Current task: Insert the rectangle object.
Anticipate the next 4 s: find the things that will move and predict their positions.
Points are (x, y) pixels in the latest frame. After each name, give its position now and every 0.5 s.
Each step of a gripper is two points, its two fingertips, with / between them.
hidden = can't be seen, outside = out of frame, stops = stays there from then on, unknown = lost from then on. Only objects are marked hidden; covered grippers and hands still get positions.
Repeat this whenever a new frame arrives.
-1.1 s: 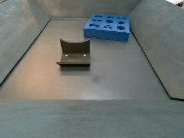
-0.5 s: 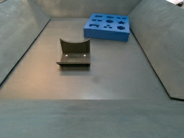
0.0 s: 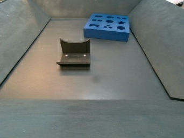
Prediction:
light blue rectangular peg: hidden (97, 0) (95, 3) (95, 6) (97, 7) (99, 7) (100, 9) (99, 12) (99, 15)
robot gripper: outside outside outside (91, 3)/(99, 4) (93, 5)/(101, 5) (95, 5)/(103, 6) (95, 7)/(104, 8) (95, 10)/(103, 11) (95, 14)/(103, 14)

